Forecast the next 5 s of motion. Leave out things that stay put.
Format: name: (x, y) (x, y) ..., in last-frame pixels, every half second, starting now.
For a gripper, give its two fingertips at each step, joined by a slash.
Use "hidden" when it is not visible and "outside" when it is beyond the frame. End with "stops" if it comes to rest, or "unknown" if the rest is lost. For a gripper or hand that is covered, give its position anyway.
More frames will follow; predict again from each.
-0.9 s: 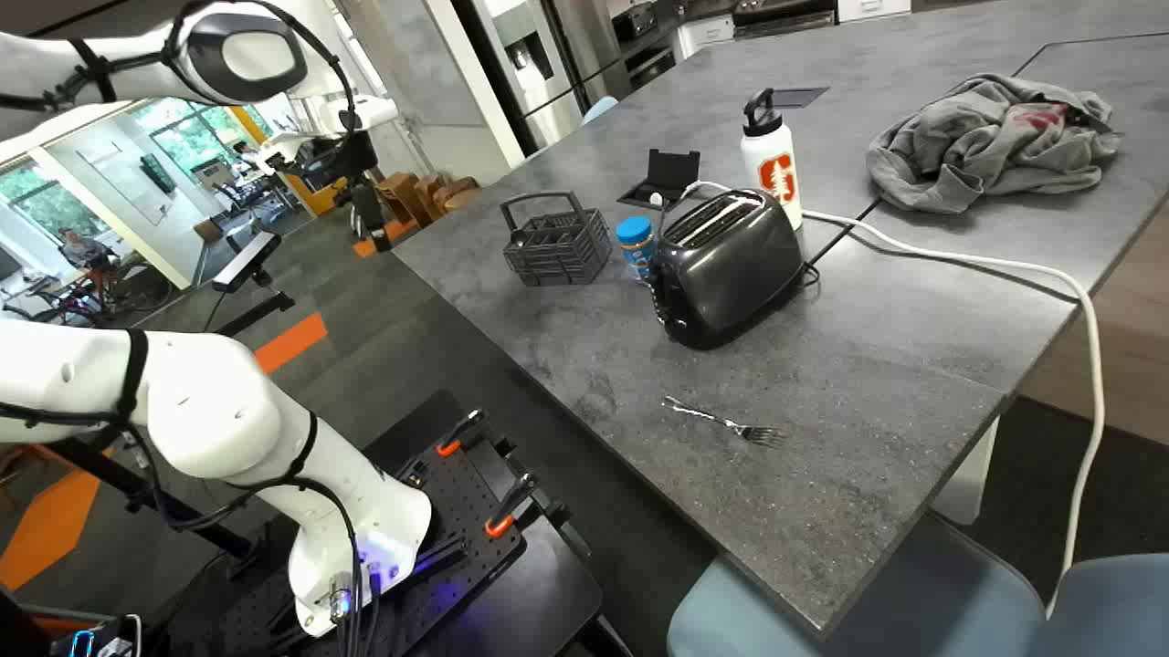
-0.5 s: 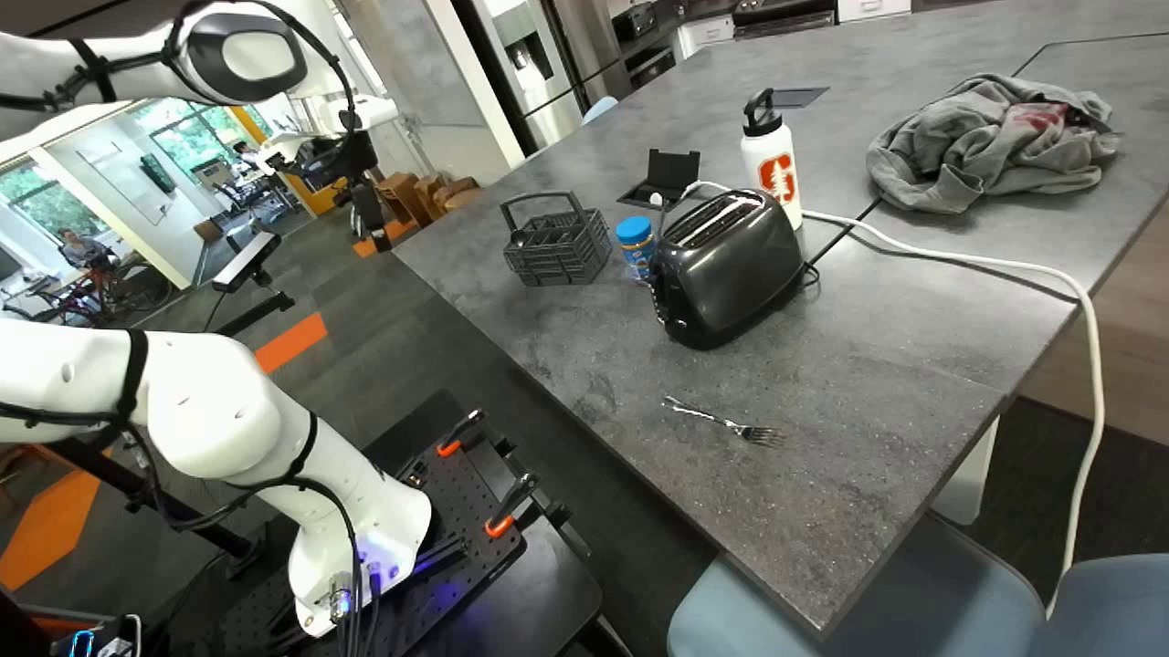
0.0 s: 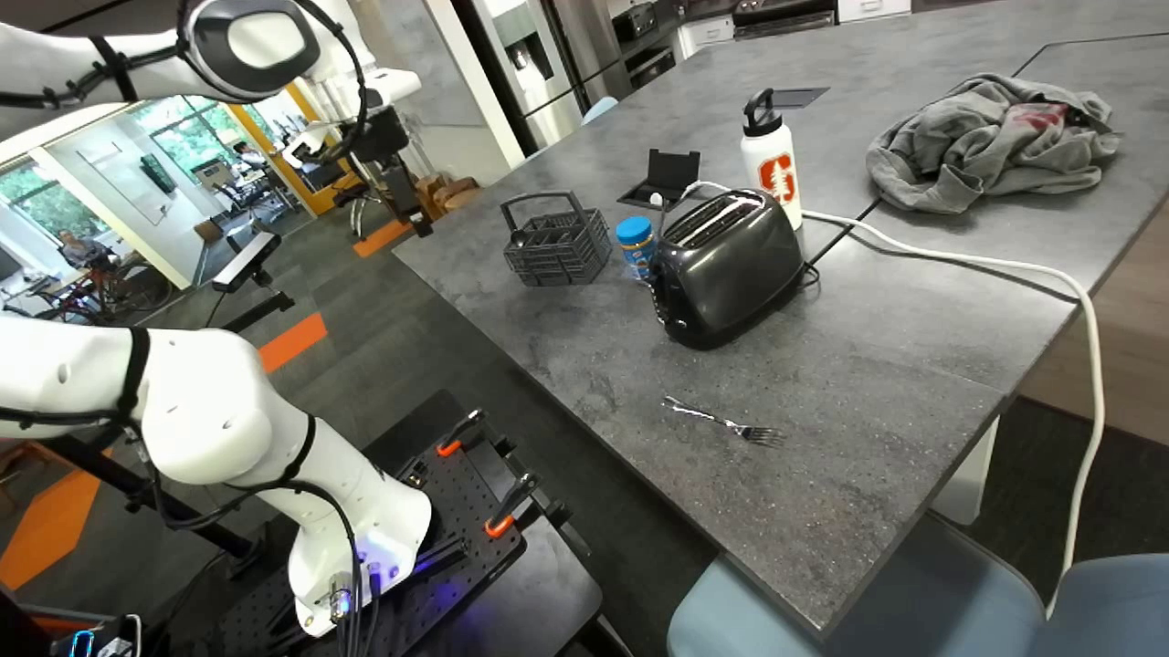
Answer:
gripper: (429, 233)/(423, 216) (508, 210)/(492, 197) (575, 228)/(549, 212) (588, 223)/(566, 212) (612, 236)/(605, 233) (636, 262)/(635, 262) (640, 279)/(640, 279) (645, 278)/(644, 277) (651, 276)/(650, 276) (654, 279)/(654, 279) (657, 287)/(657, 287)

